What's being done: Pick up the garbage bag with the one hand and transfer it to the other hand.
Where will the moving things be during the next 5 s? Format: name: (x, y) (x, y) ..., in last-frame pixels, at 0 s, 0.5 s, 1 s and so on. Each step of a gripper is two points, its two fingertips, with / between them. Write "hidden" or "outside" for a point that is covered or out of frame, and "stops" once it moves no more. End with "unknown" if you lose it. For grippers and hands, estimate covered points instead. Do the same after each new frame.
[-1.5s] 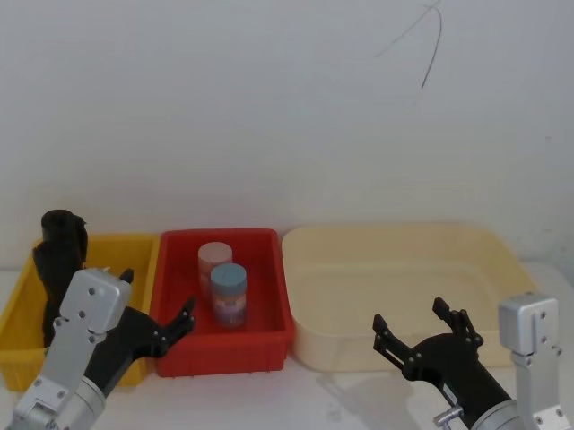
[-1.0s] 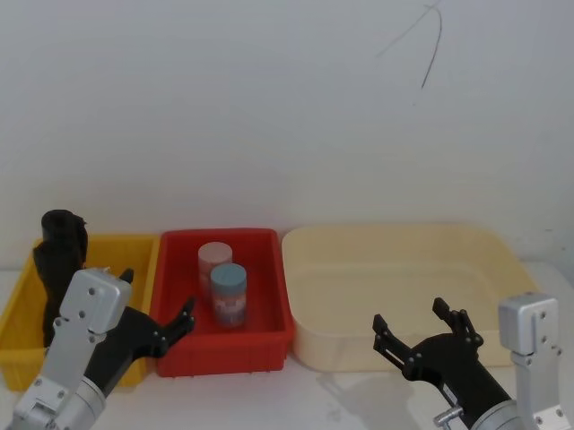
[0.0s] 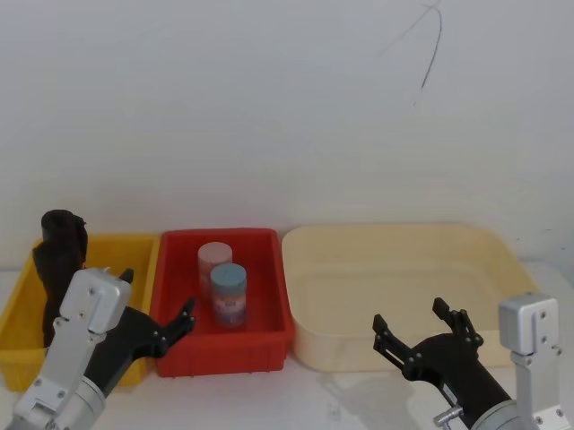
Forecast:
robot's left gripper: (137, 270)/(195, 299) (135, 255)/(193, 284) (85, 262)/(149, 289) (0, 304)/(71, 324) outside/(47, 311) outside/(57, 291) (30, 261)/(88, 279) (34, 259)/(92, 275) stops
robot's right gripper: (377, 316)/(434, 299) (361, 299)/(418, 280) (306, 281)/(363, 258) (249, 288)/(306, 262) (221, 280)/(278, 254) (197, 282)/(251, 255) (189, 285)/(241, 259) (177, 284)/(227, 257) (177, 277)/(226, 250) (185, 269)/(232, 242) (193, 280)/(238, 252)

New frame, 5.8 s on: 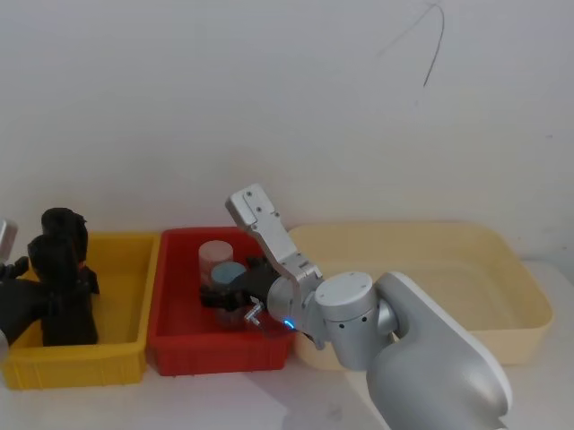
black garbage bag roll: (62, 290) (62, 290) (58, 290) (55, 290) (54, 290) (55, 283) (72, 247) (115, 195) (156, 182) (185, 186) (208, 191)
blue-lidded small jar: (229, 295) (229, 295) (229, 295) (229, 295) (229, 295) (230, 279) (235, 246) (259, 212) (310, 206) (351, 221) (359, 248)
robot's left gripper: (32, 258)/(89, 273) (32, 258)/(89, 273) (36, 259)/(85, 271) (45, 261)/(77, 269) (47, 261)/(75, 269) (47, 261)/(74, 268) (59, 217)/(87, 226) (108, 156)/(136, 167) (154, 150)/(179, 161) (187, 152)/(210, 164) (223, 160)/(245, 172)
robot's right gripper: (201, 287)/(244, 259) (205, 285)/(240, 263) (208, 283)/(237, 265) (207, 283)/(237, 265) (207, 284)/(237, 265) (208, 275)/(238, 256) (209, 235)/(241, 216) (234, 197)/(268, 179) (288, 190)/(321, 175) (354, 200)/(388, 189) (379, 222)/(414, 213)

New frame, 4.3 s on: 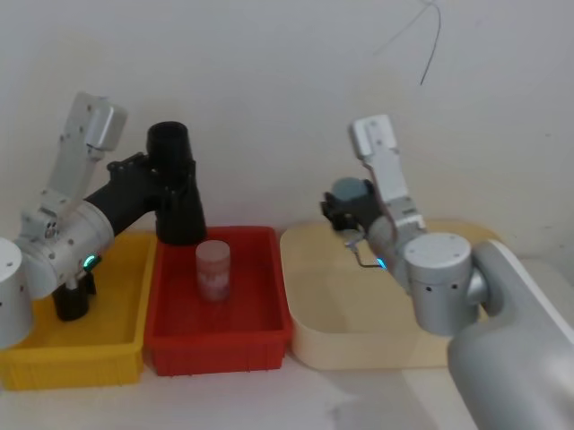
black garbage bag roll: (176, 184) (199, 189) (221, 194) (236, 197) (238, 198) stops
blue-lidded small jar: (348, 210) (356, 237) (364, 264) (369, 280) stops
robot's left gripper: (174, 152)/(198, 163) (211, 156)/(232, 168) (233, 163)/(253, 176) (239, 166)/(260, 179) stops
robot's right gripper: (328, 193)/(363, 181) (377, 215)/(412, 206) (368, 227)/(408, 215) (357, 231)/(407, 215) (339, 235)/(387, 218) (298, 238)/(344, 219) (265, 236)/(310, 217) (256, 235)/(301, 216) (240, 237)/(284, 216) (224, 234)/(269, 212) (219, 227)/(264, 206)

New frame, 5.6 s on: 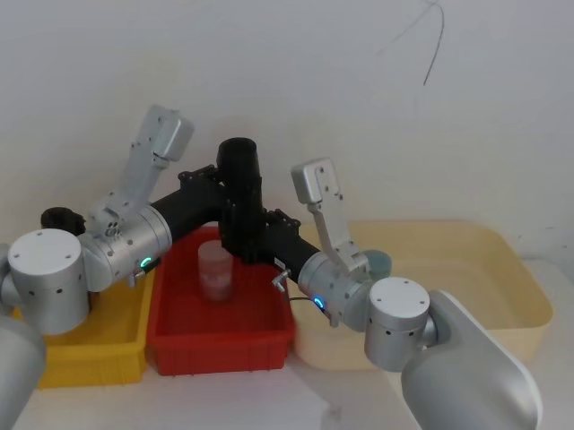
black garbage bag roll: (241, 198) (242, 199) (243, 199) (261, 185) (291, 163) (322, 148) (360, 164) (382, 187) (392, 204) (399, 203) (397, 202)
robot's left gripper: (241, 167)/(262, 179) (241, 167)/(262, 180) (240, 166)/(263, 180) (231, 161)/(272, 186) stops
robot's right gripper: (219, 224)/(254, 207) (224, 220)/(248, 210) (224, 221)/(247, 210) (226, 219)/(250, 208) (258, 188)/(282, 180) (306, 164)/(331, 157) (348, 176)/(374, 169) (367, 198)/(392, 190) (366, 207)/(407, 195) (365, 210)/(413, 196) (365, 211)/(413, 197)

